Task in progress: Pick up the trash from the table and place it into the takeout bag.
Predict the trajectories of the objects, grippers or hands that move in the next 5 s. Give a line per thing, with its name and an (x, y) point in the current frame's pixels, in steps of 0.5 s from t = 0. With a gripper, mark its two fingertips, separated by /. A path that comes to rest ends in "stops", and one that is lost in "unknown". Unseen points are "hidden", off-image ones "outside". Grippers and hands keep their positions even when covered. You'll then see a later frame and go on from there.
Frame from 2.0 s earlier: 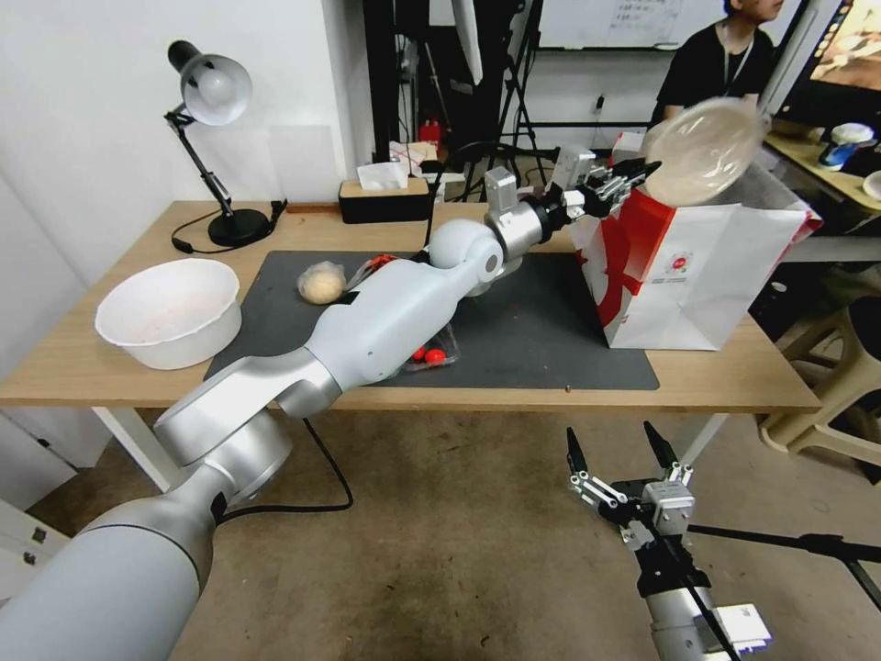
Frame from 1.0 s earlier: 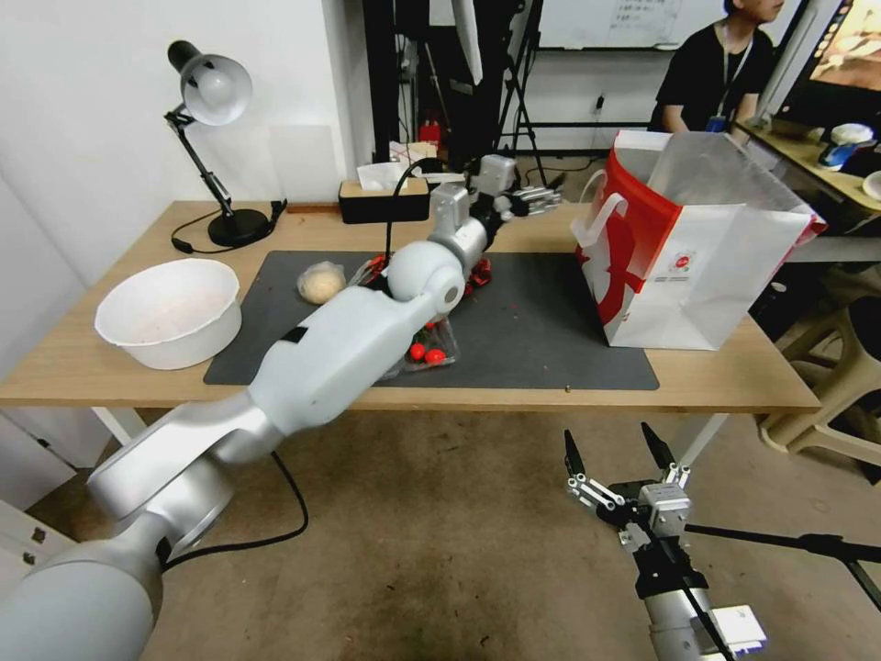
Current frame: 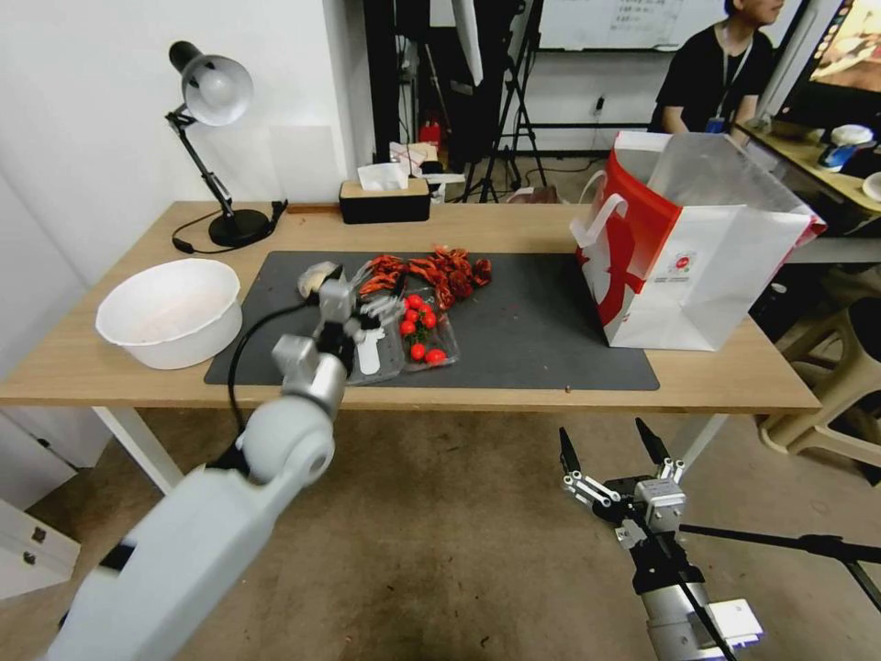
robot's left gripper: (345, 267)/(405, 274) (308, 329)/(370, 334) (272, 353)/(337, 356) (267, 379)/(331, 382) (271, 383)/(335, 385) (277, 333)/(338, 338) (297, 279)/(353, 286) (309, 268)/(360, 275) (307, 280)/(357, 284) (296, 280)/(346, 283) (305, 282)/(342, 285)
robot's right gripper: (635, 421)/(562, 431) (634, 418)/(561, 428) (640, 416)/(566, 425) (646, 410)/(571, 419) (647, 406)/(573, 414) (650, 404)/(576, 413) (654, 404)/(580, 413) (665, 410)/(591, 417) stops

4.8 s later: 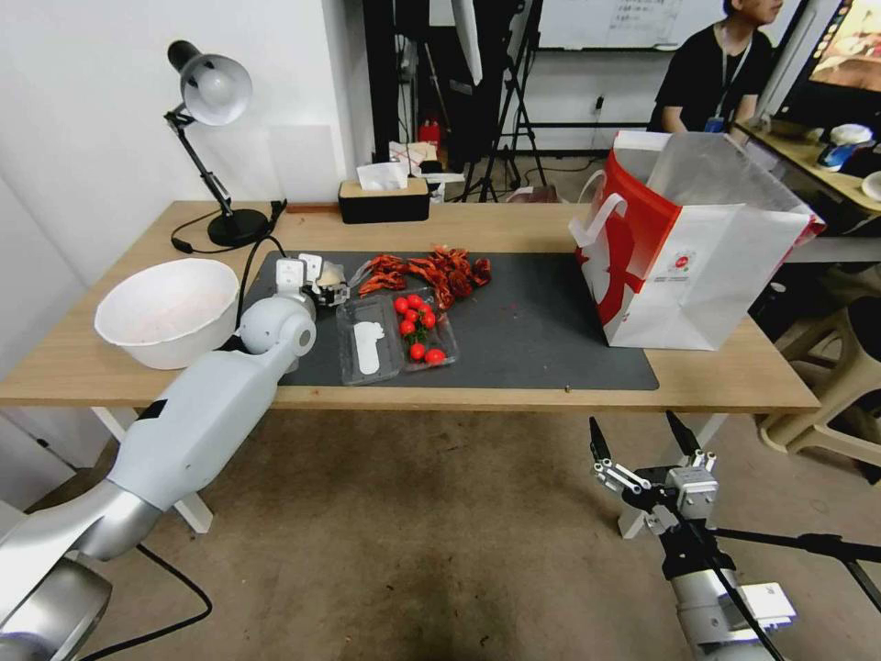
bun in clear plastic bag: (326, 280) (328, 267) (345, 235) (438, 139) (580, 95) (685, 118) (724, 147) (716, 157) hidden hidden hidden
robot's left gripper: (299, 280)/(344, 283) (315, 284)/(335, 286) (337, 248)/(340, 248) (420, 141)/(423, 142) (587, 96)/(591, 97) (702, 117)/(706, 119) (716, 154)/(720, 156) (684, 156)/(712, 178) (675, 139)/(726, 185) (673, 131)/(723, 178) (566, 115)/(623, 148)

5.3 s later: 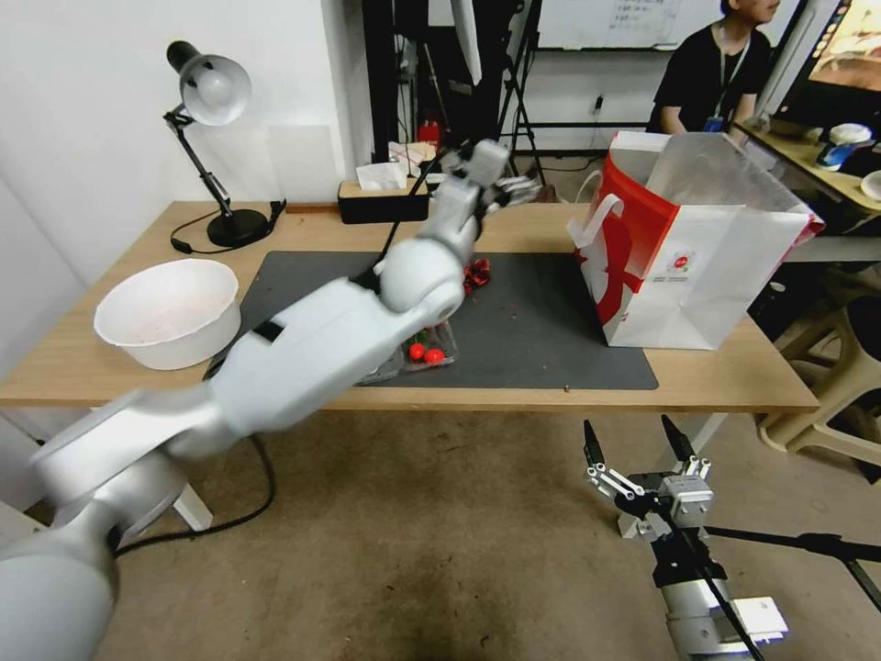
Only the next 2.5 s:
robot's left gripper: (479, 135)/(541, 159) (352, 216)/(414, 232) (282, 290)/(347, 295) (260, 373)/(327, 372) (254, 414)/(321, 410) (254, 416)/(322, 412)

